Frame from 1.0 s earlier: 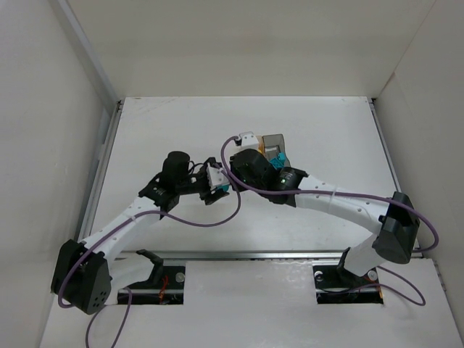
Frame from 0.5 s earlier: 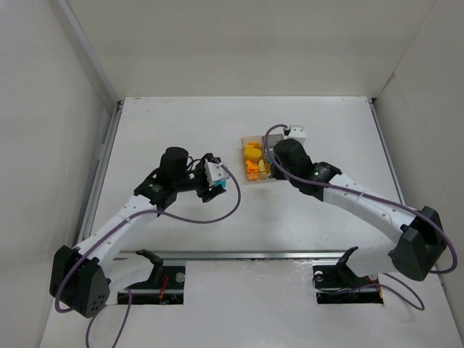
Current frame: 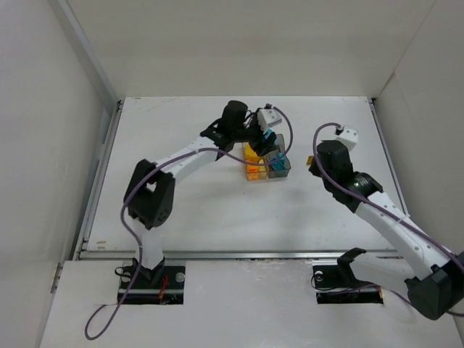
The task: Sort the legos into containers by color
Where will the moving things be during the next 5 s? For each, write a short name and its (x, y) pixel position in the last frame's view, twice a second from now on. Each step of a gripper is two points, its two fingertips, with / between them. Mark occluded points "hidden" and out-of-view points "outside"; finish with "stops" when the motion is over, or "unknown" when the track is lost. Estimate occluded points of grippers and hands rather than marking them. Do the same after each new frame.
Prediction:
teal lego brick: (269, 135) (274, 147) (273, 153) hidden hidden hidden (273, 151) stops
yellow lego brick: (310, 160) (317, 161) (308, 161) hidden hidden hidden (272, 164) (266, 163) (264, 163) (263, 168) (264, 167)
robot's left gripper: (270, 133)/(277, 147) (272, 140)/(281, 158) (281, 136)/(283, 164) (290, 155)/(288, 177) (287, 155)/(286, 174) (287, 162)/(287, 171) (269, 159)/(268, 167) (268, 168)/(266, 176) (266, 164)/(265, 172) (272, 170)/(268, 178) (271, 168)/(268, 176)
robot's right gripper: (314, 159)/(317, 161) (323, 160)/(327, 161) (306, 157)/(310, 157) (284, 164)/(287, 164) (288, 163)/(291, 163) (283, 164)/(294, 163) (273, 181)/(288, 164) (268, 177)/(272, 169) (262, 182)/(270, 167) (258, 179)/(267, 162) (260, 177)/(266, 164)

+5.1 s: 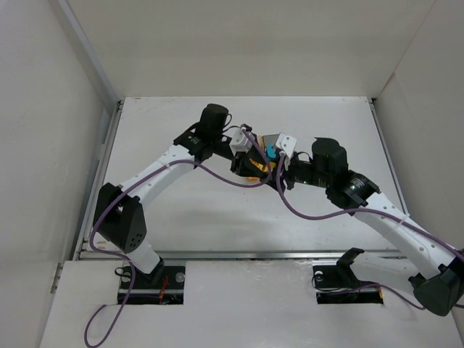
yellow lego brick: (264, 167) (262, 167) (258, 158) (252, 139) (250, 139) (252, 138) (259, 146) (256, 152) stops
robot's left gripper: (271, 168)/(268, 176) (269, 169)/(266, 177) (268, 164)/(265, 172) (252, 138)/(254, 146) (249, 141)/(252, 147) (248, 139)/(252, 146) (255, 145)/(260, 151) (248, 143)/(261, 154) (155, 107)/(183, 105) (147, 145)/(174, 142) (152, 144)/(180, 141)
robot's right gripper: (260, 178)/(266, 164) (263, 181)/(272, 162) (262, 175)/(266, 167) (281, 167)/(288, 163) (280, 151)/(286, 148) (272, 152)/(284, 148) (277, 145)/(292, 140) (285, 139)/(303, 133) (347, 127)/(372, 137) (374, 132)/(396, 151) (374, 141)/(396, 160)

